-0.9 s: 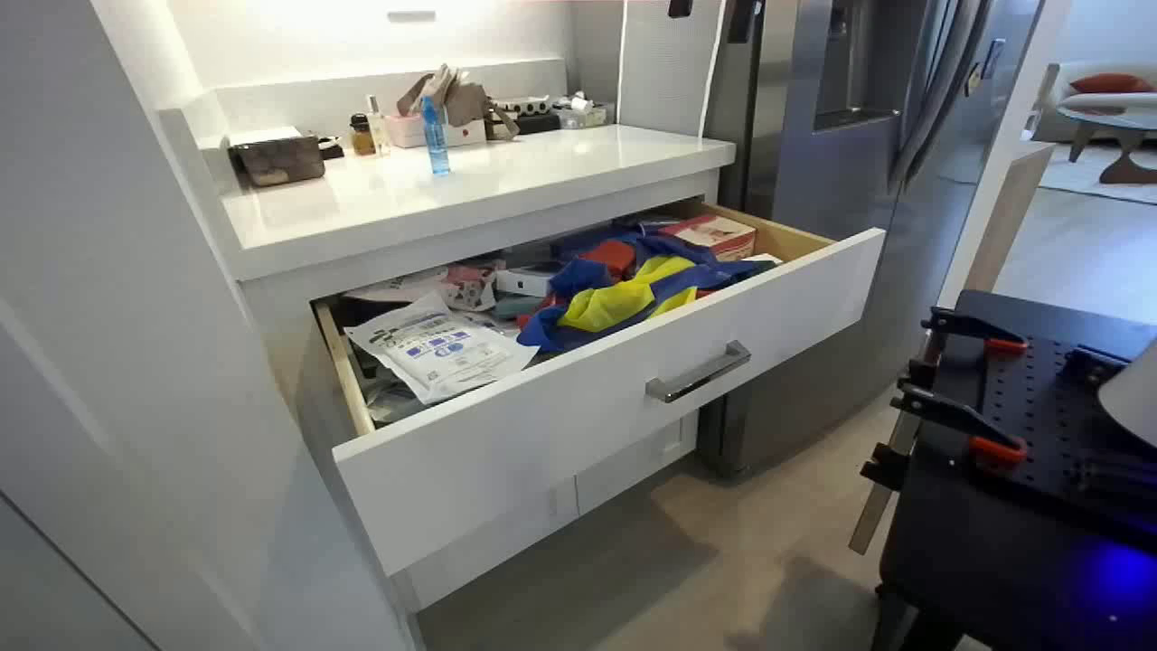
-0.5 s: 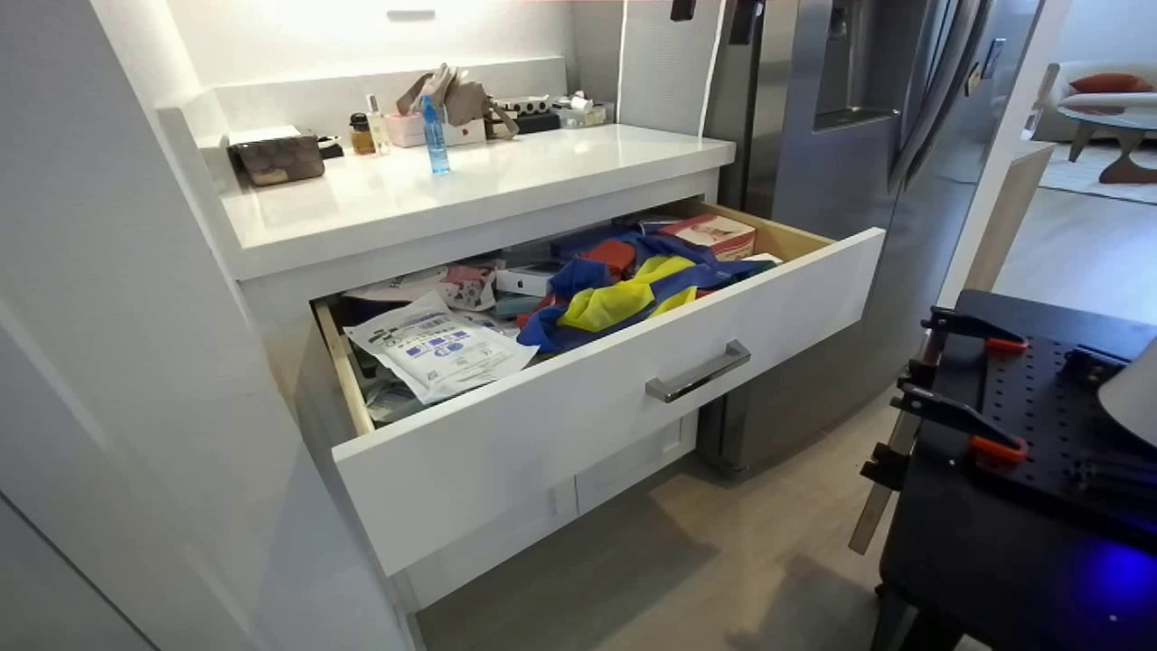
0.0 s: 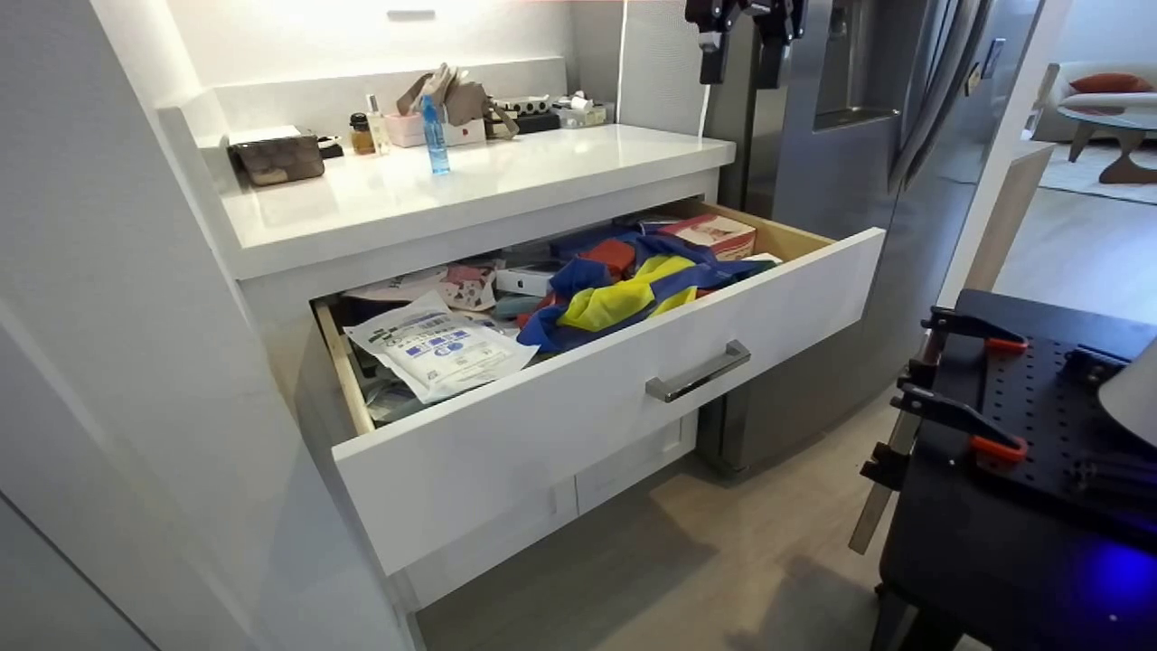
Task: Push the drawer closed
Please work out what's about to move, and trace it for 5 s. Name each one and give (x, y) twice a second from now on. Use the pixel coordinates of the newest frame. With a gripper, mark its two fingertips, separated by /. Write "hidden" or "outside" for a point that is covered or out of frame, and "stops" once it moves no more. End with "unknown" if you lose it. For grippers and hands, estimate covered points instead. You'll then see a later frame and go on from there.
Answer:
white drawer with metal handle: (595, 365) (595, 365) (595, 365) (595, 365) (595, 365) (595, 365) (595, 365) (584, 357) (557, 337) (545, 326) (537, 320)
gripper: (762, 90)/(712, 84) (812, 137)/(764, 137) (771, 112)/(709, 107) (764, 207)/(695, 225) (746, 296)/(703, 315) (704, 333)/(701, 334) (695, 354)/(694, 355) (666, 371)/(665, 371) (626, 346)/(626, 346) (601, 317)/(600, 318) (592, 305)/(591, 306)

